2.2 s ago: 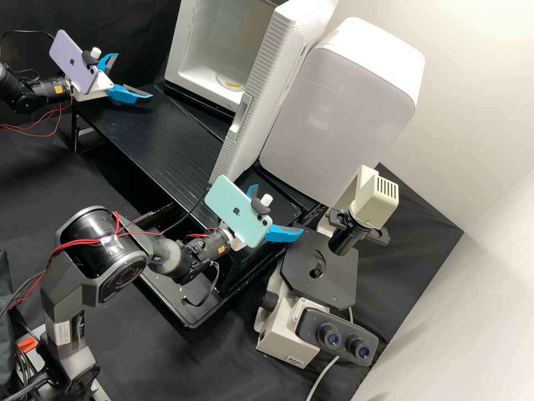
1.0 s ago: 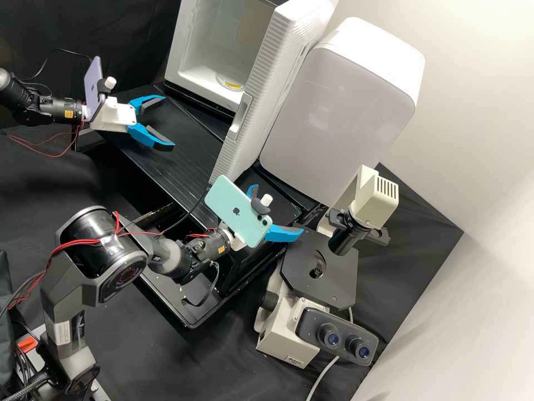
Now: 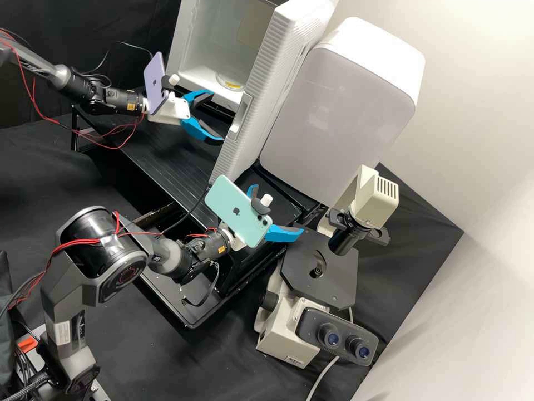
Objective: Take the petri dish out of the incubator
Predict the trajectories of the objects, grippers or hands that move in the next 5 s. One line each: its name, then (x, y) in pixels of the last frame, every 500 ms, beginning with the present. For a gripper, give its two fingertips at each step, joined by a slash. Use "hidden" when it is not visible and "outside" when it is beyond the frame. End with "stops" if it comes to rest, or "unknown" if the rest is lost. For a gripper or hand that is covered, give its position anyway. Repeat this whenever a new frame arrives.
robot's left gripper: (216, 140)/(205, 96) (230, 117)/(209, 78) (243, 115)/(221, 82) (239, 106)/(213, 76) (230, 93)/(199, 61) (240, 81)/(207, 50) (242, 91)/(205, 61) (250, 98)/(214, 70) (246, 103)/(211, 72) (246, 91)/(208, 65) (252, 93)/(215, 68)

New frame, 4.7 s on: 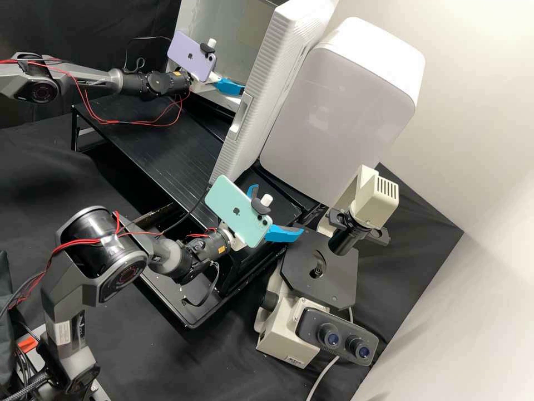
robot's left gripper: (247, 90)/(208, 65) (255, 96)/(219, 69) (251, 94)/(213, 65) (251, 92)/(211, 63) (251, 92)/(211, 64) (253, 94)/(213, 66) (254, 95)/(214, 67) (256, 96)/(216, 68) (248, 87)/(230, 74) stops

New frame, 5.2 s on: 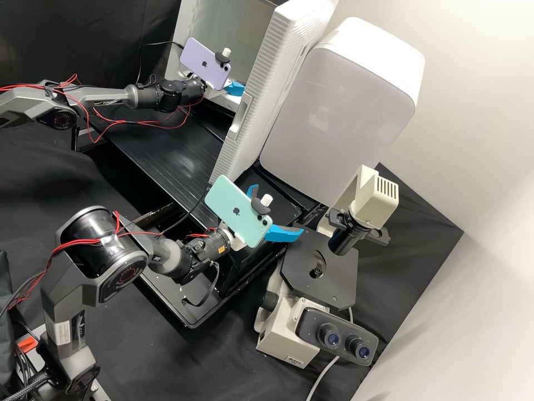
clear petri dish: (232, 80) (232, 80) (232, 80) (233, 80) (234, 80) (234, 81) (234, 83) (229, 92) (217, 103) (194, 119) (171, 135)
robot's left gripper: (248, 86)/(231, 74) (248, 86)/(231, 74) (248, 86)/(231, 74) (248, 86)/(231, 74) (248, 86)/(231, 74) (248, 87)/(230, 74) (247, 89)/(230, 76) (245, 99)/(231, 84) (228, 110)/(216, 94) (198, 126)/(189, 107) (172, 140)/(167, 120)

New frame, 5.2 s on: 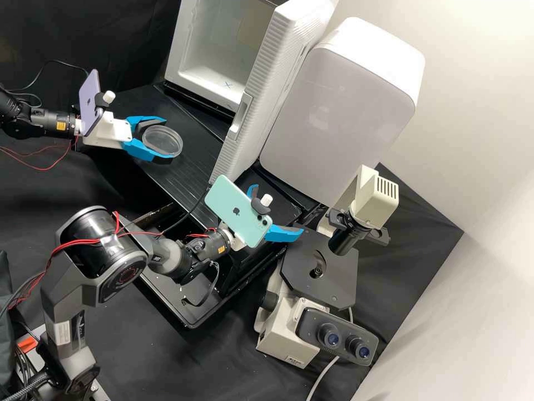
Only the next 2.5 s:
clear petri dish: (162, 141) (160, 153) (163, 150) (170, 146) stops
robot's left gripper: (167, 150)/(163, 131) (165, 162)/(161, 144) (168, 158)/(163, 141) (178, 152)/(172, 135) (175, 165)/(163, 126) (176, 165)/(162, 122)

